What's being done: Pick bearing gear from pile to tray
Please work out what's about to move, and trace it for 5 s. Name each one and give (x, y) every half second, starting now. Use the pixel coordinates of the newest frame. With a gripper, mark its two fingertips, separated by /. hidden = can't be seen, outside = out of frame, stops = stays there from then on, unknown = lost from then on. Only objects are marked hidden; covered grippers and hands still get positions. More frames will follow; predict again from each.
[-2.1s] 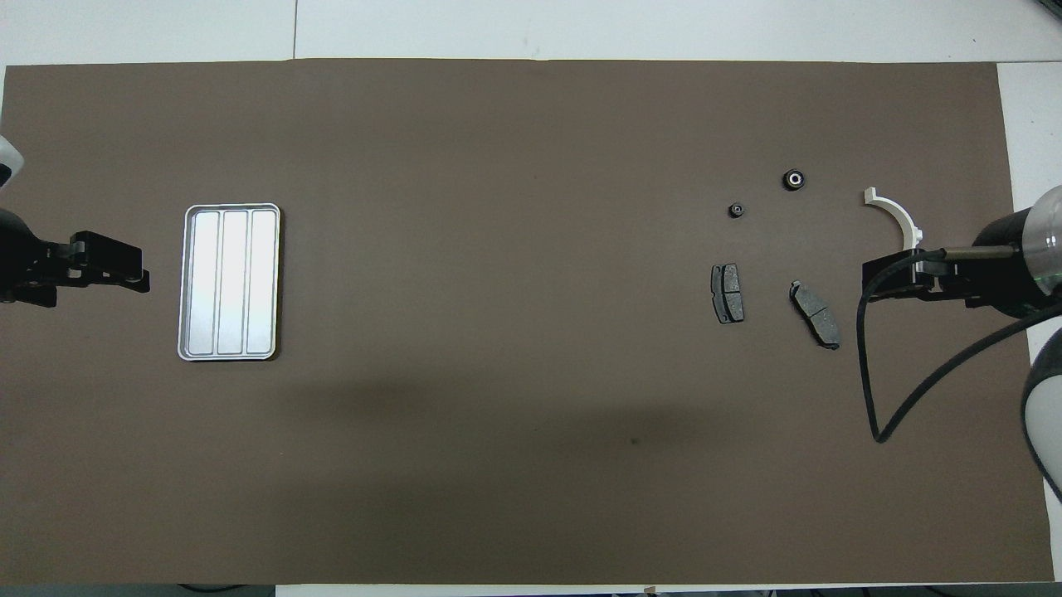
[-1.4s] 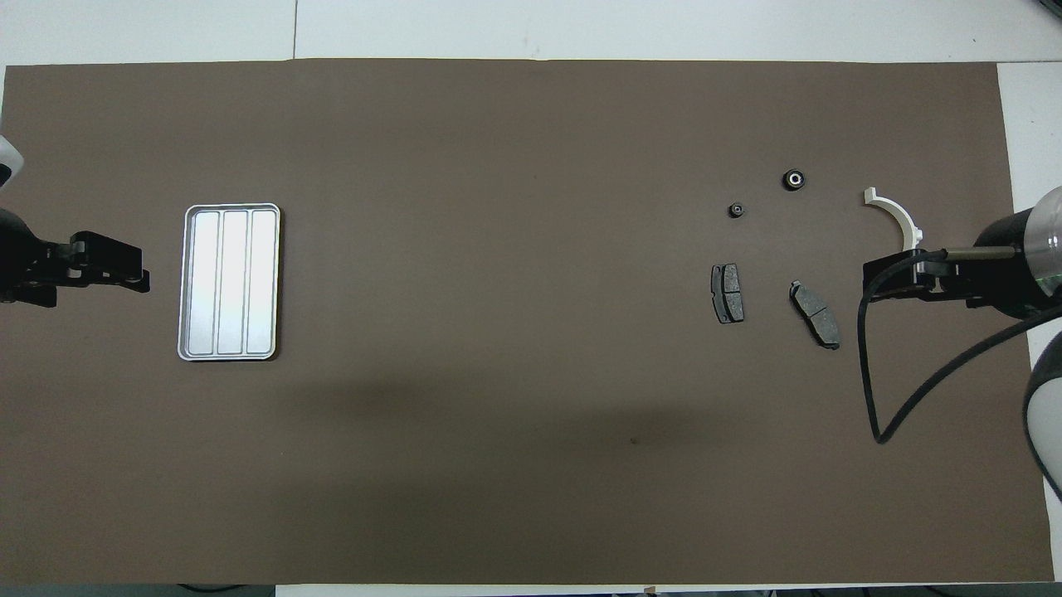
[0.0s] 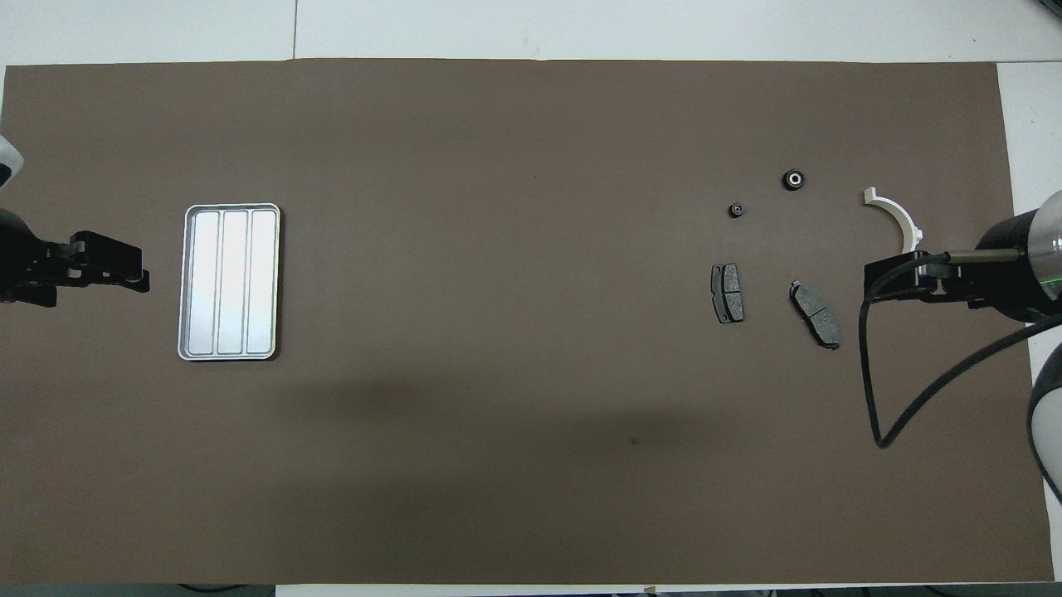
robot's right gripper: (970, 297)/(872, 292) (938, 281)/(848, 277) (840, 245)/(771, 230) (777, 230)/(721, 210) (766, 219)/(713, 200) (754, 220)/(713, 204) (744, 214)/(722, 205) (741, 212)/(728, 207) (783, 206)/(766, 202) (646, 262)/(628, 254) (526, 286)/(512, 277)

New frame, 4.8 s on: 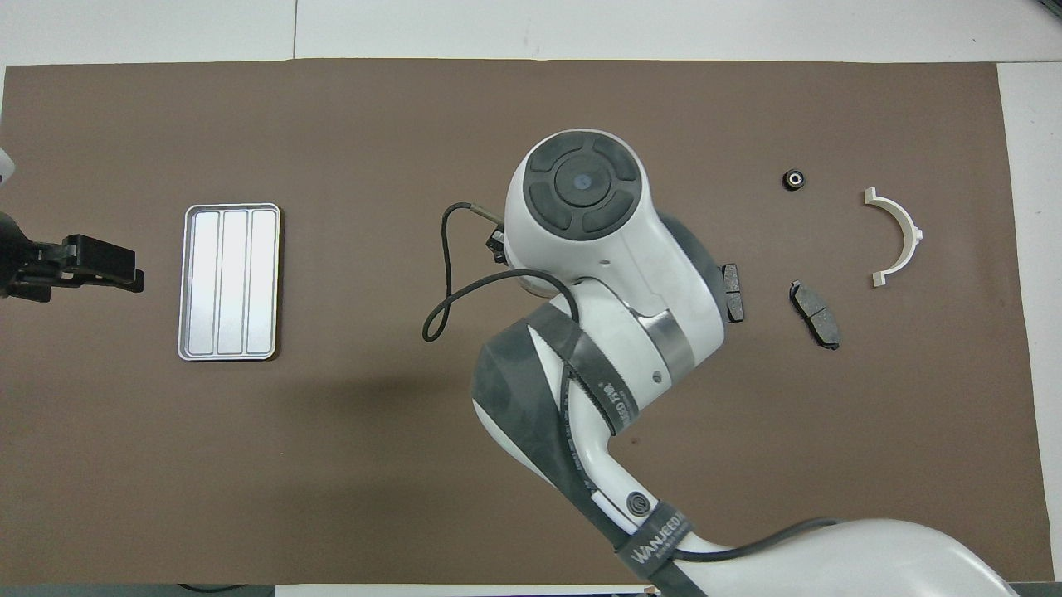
robot's left gripper: (131, 280)/(43, 290) (134, 278)/(46, 288) (147, 287)/(62, 304) (172, 305)/(89, 323) (181, 311)/(98, 327) (211, 296)/(131, 316) (410, 281)/(345, 301) (478, 266)/(424, 286) (521, 266)/(467, 288) (523, 275)/(471, 296) (519, 279)/(481, 295)
robot's right gripper: (549, 285)/(534, 276) (512, 291)/(499, 283) (517, 290)/(506, 282) (507, 283)/(495, 275) (527, 287)/(500, 268) (671, 216)/(610, 187) (817, 192)/(755, 173) (819, 193)/(763, 176) (826, 185)/(771, 169) (829, 191)/(775, 174) (817, 188)/(783, 177)

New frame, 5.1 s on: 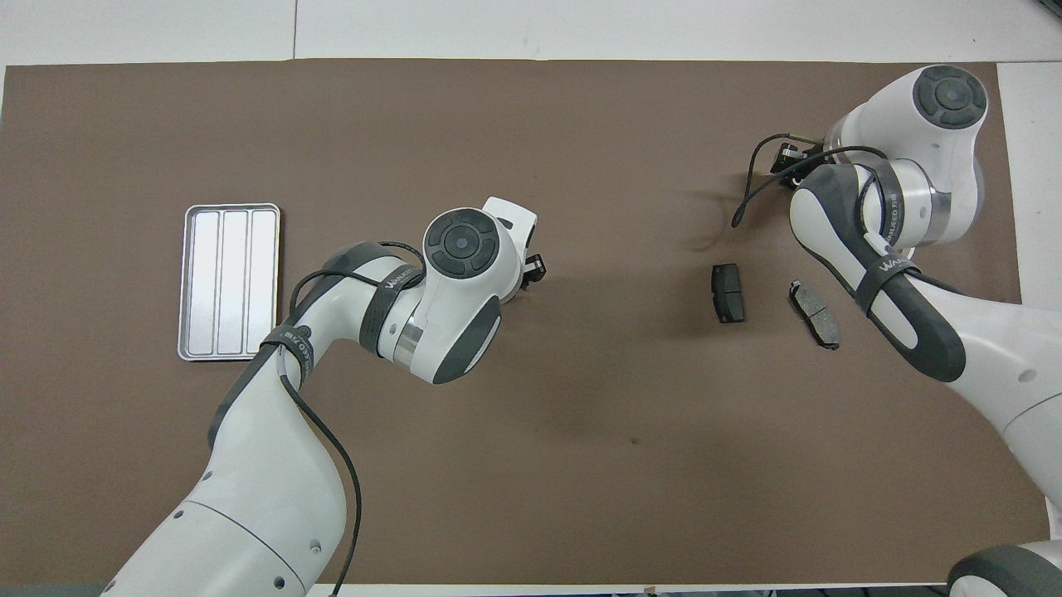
robot's left gripper: (515, 280)/(484, 293) (481, 268)/(472, 272) (293, 237)/(281, 239) (186, 270)/(175, 272) (215, 299)/(204, 300) (218, 312)/(208, 313) (223, 318)/(213, 319) (226, 320)/(217, 321) (252, 319)/(204, 322) (375, 300)/(314, 315) (470, 299)/(412, 323)
robot's right gripper: (812, 186)/(786, 178) (808, 188)/(788, 181) (808, 195)/(784, 191) (685, 236)/(658, 229) (528, 317)/(505, 304) (492, 350)/(472, 338) (497, 340)/(479, 328) (511, 335)/(477, 312) (609, 244)/(554, 210) (764, 180)/(694, 175) (849, 169)/(778, 174)

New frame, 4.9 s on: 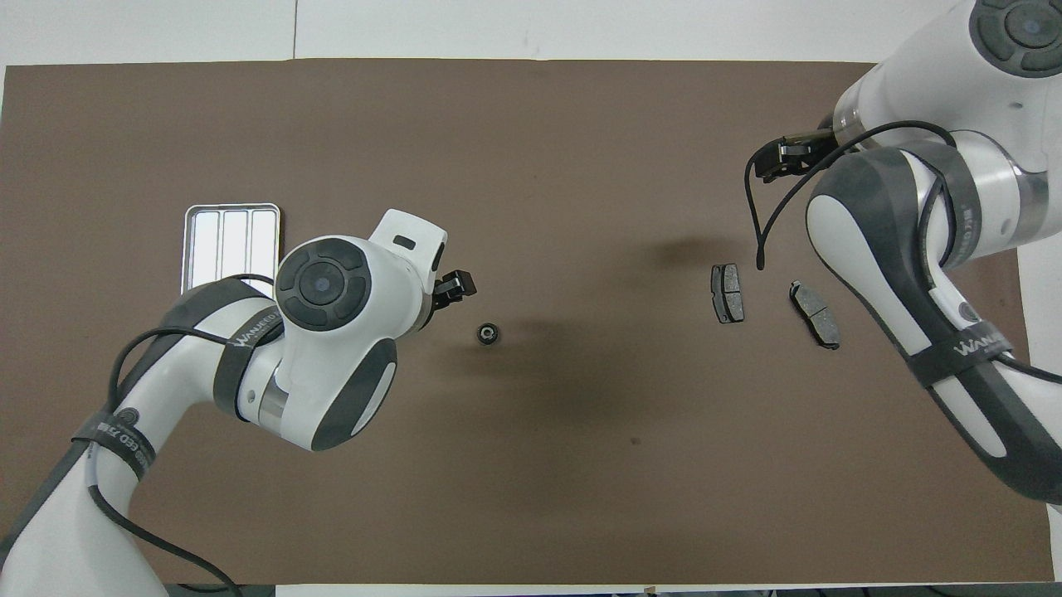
larger black bearing gear: (488, 333) (488, 333) hidden hidden hidden hidden hidden hidden hidden hidden (231, 270)
robot's left gripper: (464, 296)/(405, 320) (492, 308)/(437, 331) (506, 322)/(453, 345) (505, 329)/(456, 351) (490, 335)/(470, 344) (435, 285)/(416, 293) (231, 250)/(208, 255) (221, 275)/(201, 278) (233, 275)/(213, 278) (240, 276)/(213, 280) (234, 261)/(173, 270)
robot's right gripper: (847, 169)/(776, 175) (849, 168)/(777, 174) (883, 170)/(806, 177) (967, 221)/(879, 228) (982, 250)/(891, 258) (979, 265)/(889, 273) (984, 270)/(893, 278) (989, 280)/(896, 289) stops

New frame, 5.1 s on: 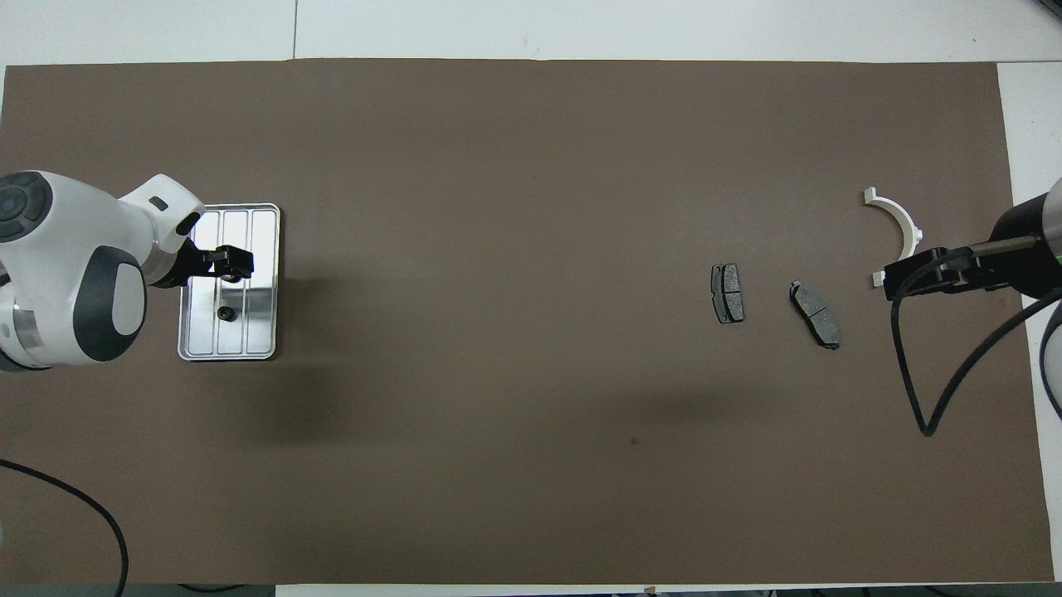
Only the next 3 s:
robot's left gripper: (219, 256)/(155, 267) (157, 317)/(79, 333) (133, 301)/(49, 317) (156, 274)/(73, 287) (161, 283)/(76, 294) (152, 276)/(65, 287) (160, 274)/(73, 284)

